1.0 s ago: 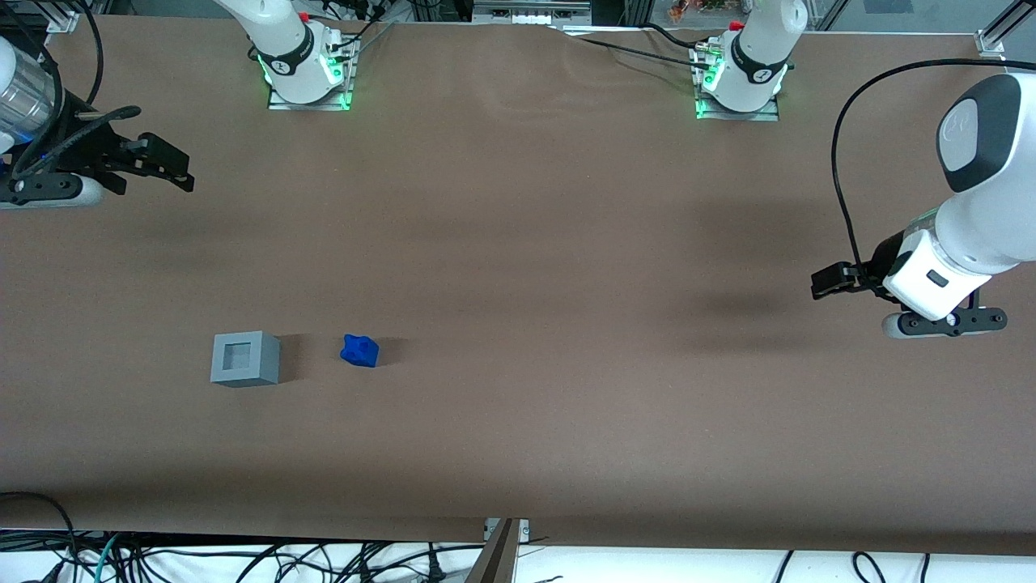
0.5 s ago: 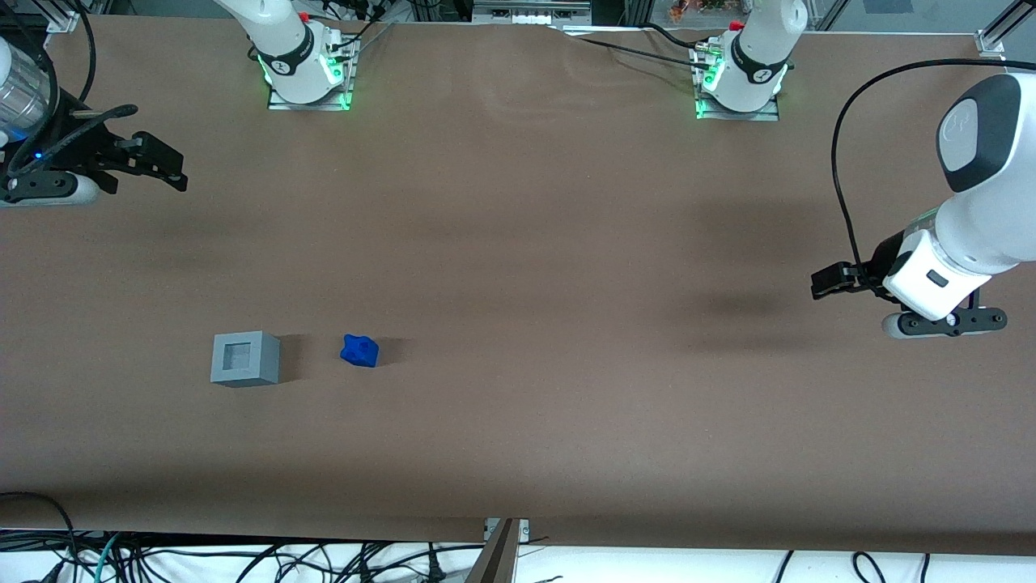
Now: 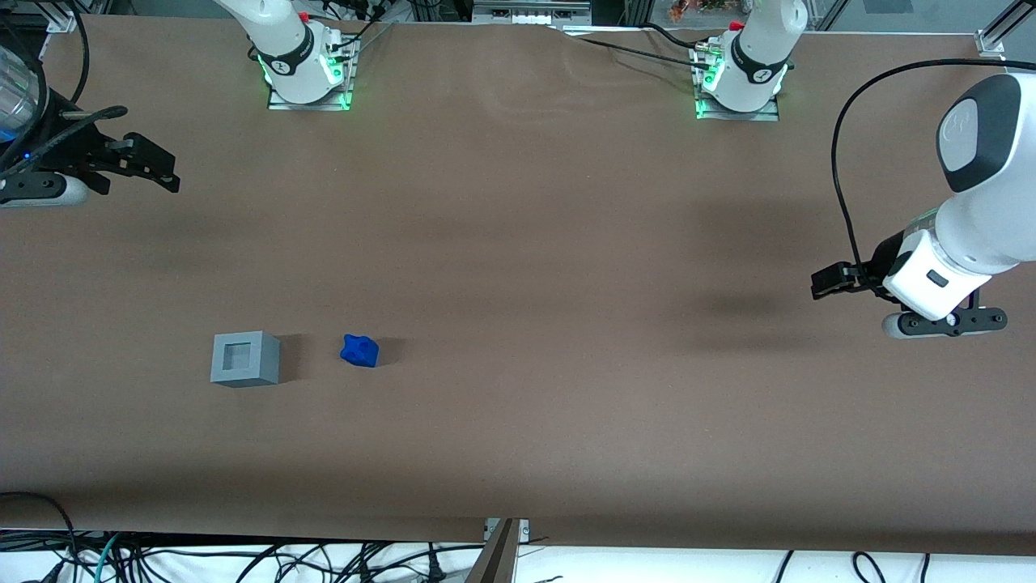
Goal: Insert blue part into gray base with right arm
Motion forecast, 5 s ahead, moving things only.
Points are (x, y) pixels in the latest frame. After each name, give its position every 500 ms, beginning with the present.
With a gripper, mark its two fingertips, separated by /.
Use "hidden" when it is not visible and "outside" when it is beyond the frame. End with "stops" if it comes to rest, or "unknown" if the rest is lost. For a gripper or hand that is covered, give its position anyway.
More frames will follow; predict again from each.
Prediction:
blue part: (359, 350) (359, 350) (359, 350) (359, 350) (359, 350) (359, 350) (359, 350) (359, 350) (356, 350) (327, 347) (243, 338)
gripper: (110, 189)/(173, 186) (112, 189)/(175, 186) (115, 189)/(178, 186) (117, 191)/(179, 188) (208, 252)/(263, 255) (295, 321)/(341, 331) (332, 342)/(374, 354) (334, 342)/(376, 353) (345, 348)/(369, 354) (313, 344)/(337, 346) (224, 338)/(251, 335)

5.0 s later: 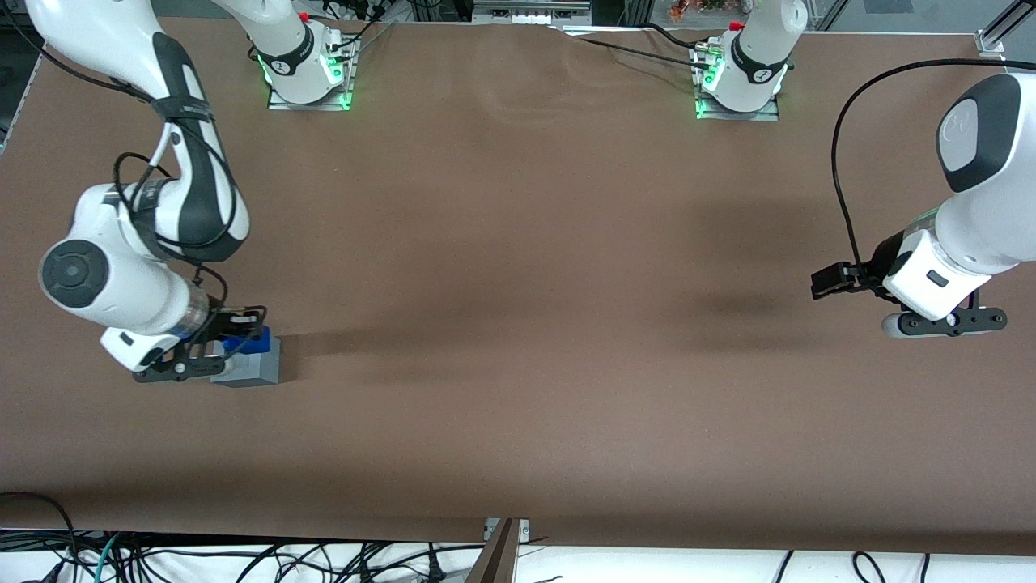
blue part: (246, 338) (210, 337) (216, 344) (222, 350) (227, 355) (227, 355) (227, 354) (230, 345) stops
gripper: (232, 338)/(258, 335) (191, 338)/(217, 335) (202, 353)/(228, 349) (206, 356)/(232, 352) (209, 356)/(235, 353) (208, 356)/(233, 353) (208, 355)/(234, 353) (209, 354)/(234, 352) (217, 343)/(241, 341) (212, 349)/(249, 346) (176, 342)/(225, 337)

